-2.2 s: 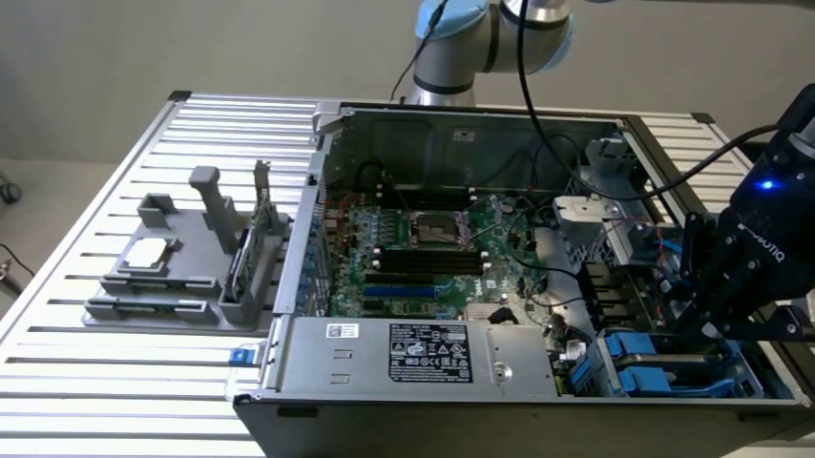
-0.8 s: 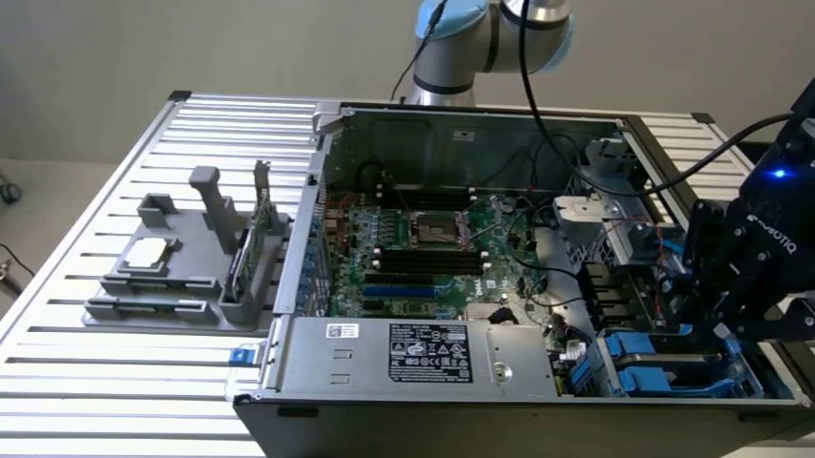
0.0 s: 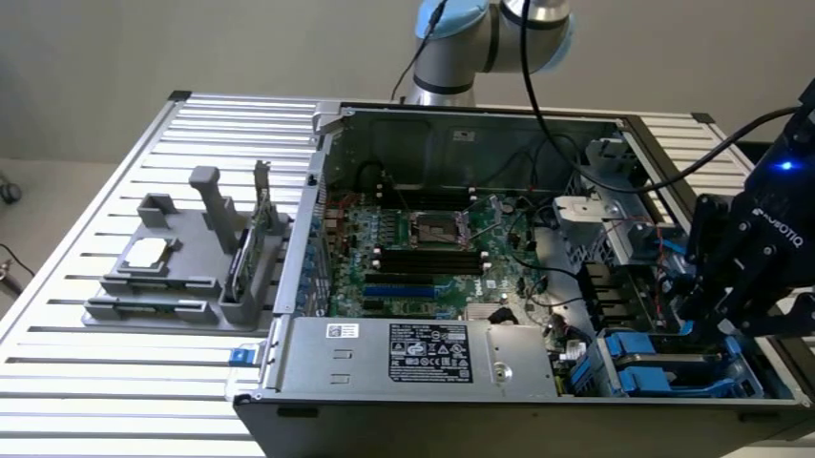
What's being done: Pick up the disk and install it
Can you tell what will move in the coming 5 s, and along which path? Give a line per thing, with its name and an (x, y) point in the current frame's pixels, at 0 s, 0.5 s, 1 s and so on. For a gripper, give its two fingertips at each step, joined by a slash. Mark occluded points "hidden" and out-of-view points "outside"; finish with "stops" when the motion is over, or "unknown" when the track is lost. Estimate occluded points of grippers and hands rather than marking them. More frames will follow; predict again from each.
gripper: (702, 341)/(688, 320) (699, 334)/(692, 324) (696, 330)/(696, 330) (693, 334)/(693, 333) (691, 336)/(691, 335) (690, 337)/(689, 336) (691, 335)/(691, 335) (700, 328)/(700, 327) (712, 318)/(711, 317) (727, 304)/(726, 303) (740, 304)/(727, 289)

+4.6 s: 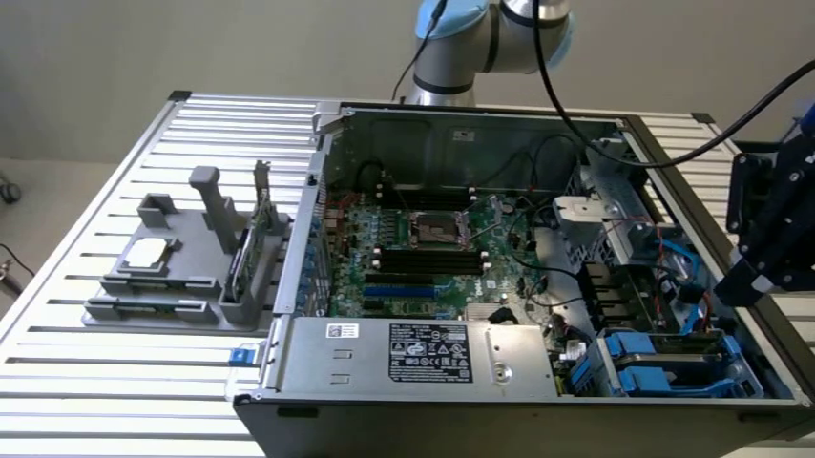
gripper: (730, 303)/(728, 301) (739, 303)/(727, 288) (726, 299)/(714, 284) (714, 294)/(703, 280) (702, 294)/(692, 280) (694, 296)/(685, 282) (691, 297)/(681, 283) (688, 300)/(679, 286) (685, 302)/(676, 288) (680, 299)/(676, 293) (677, 299)/(673, 293)

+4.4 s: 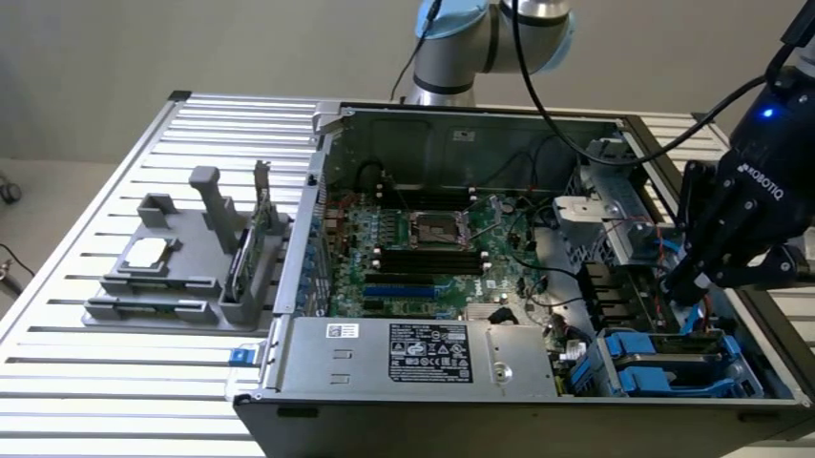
gripper: (682, 301)/(675, 291) (678, 299)/(675, 293) (667, 298)/(664, 292) (666, 298)/(663, 292) (672, 305)/(668, 299) (674, 315)/(671, 308) (674, 323)/(671, 316) (674, 328)/(671, 321) stops

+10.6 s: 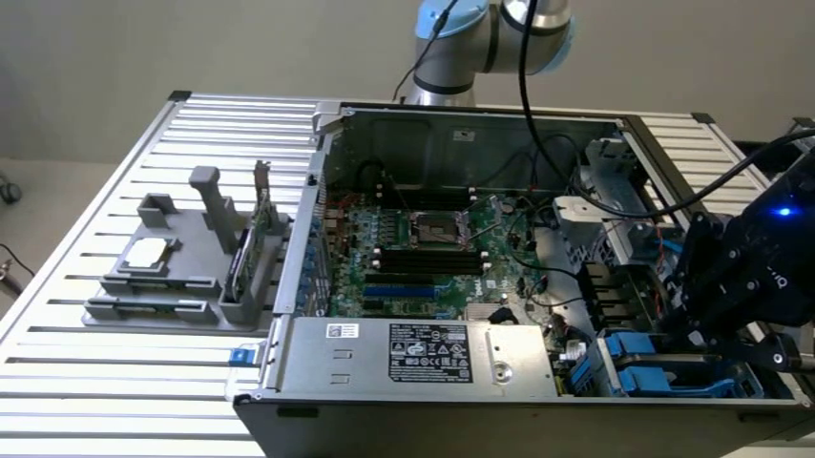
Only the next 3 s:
gripper: (673, 342)/(669, 331) (679, 345)/(670, 322) (682, 340)/(672, 317) (676, 337)/(666, 313) (671, 334)/(661, 310) (668, 329)/(658, 306) (662, 322)/(652, 299)

